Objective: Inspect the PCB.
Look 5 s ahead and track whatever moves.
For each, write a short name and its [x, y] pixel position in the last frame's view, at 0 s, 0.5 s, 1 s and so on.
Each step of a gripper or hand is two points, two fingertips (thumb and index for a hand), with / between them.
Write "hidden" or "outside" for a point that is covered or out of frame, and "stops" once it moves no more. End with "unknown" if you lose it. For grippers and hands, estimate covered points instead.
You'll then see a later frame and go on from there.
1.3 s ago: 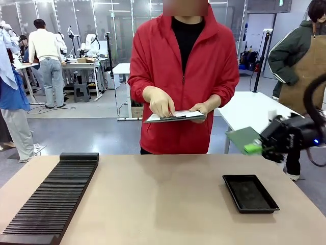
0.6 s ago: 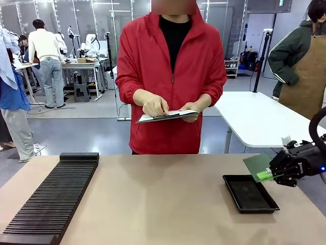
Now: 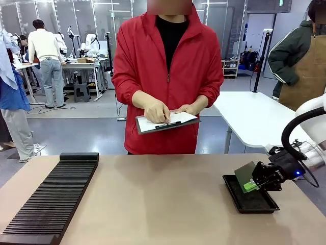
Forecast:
green circuit board: [248, 177] [244, 180] [243, 186] [243, 191] stops
hand on the left: [169, 120]/[164, 121] [161, 87]/[159, 91] [161, 89]/[161, 93] [147, 88]/[149, 92] [153, 86]/[153, 91] [165, 87]/[164, 92] [167, 85]/[167, 91] [170, 84]/[170, 90] [152, 89]/[157, 91] [143, 88]/[152, 91] [144, 87]/[154, 93]
hand on the right: [175, 112]/[178, 120] [176, 108]/[177, 116] [177, 107]/[178, 114] [178, 106]/[180, 113] [180, 106]/[182, 113] [182, 106]/[184, 114] [184, 106]/[186, 114] [186, 106]/[187, 115] [180, 107]/[182, 116] [177, 107]/[179, 117] [176, 107]/[177, 116]
robot's right gripper: [247, 189]/[246, 189] [242, 192]/[242, 192] [244, 197]/[238, 193] [252, 200]/[237, 189] [260, 194]/[241, 184] [263, 190]/[244, 180] [263, 191]/[244, 180] [263, 191]/[244, 180] [263, 190]/[244, 180] [294, 183]/[278, 164] outside

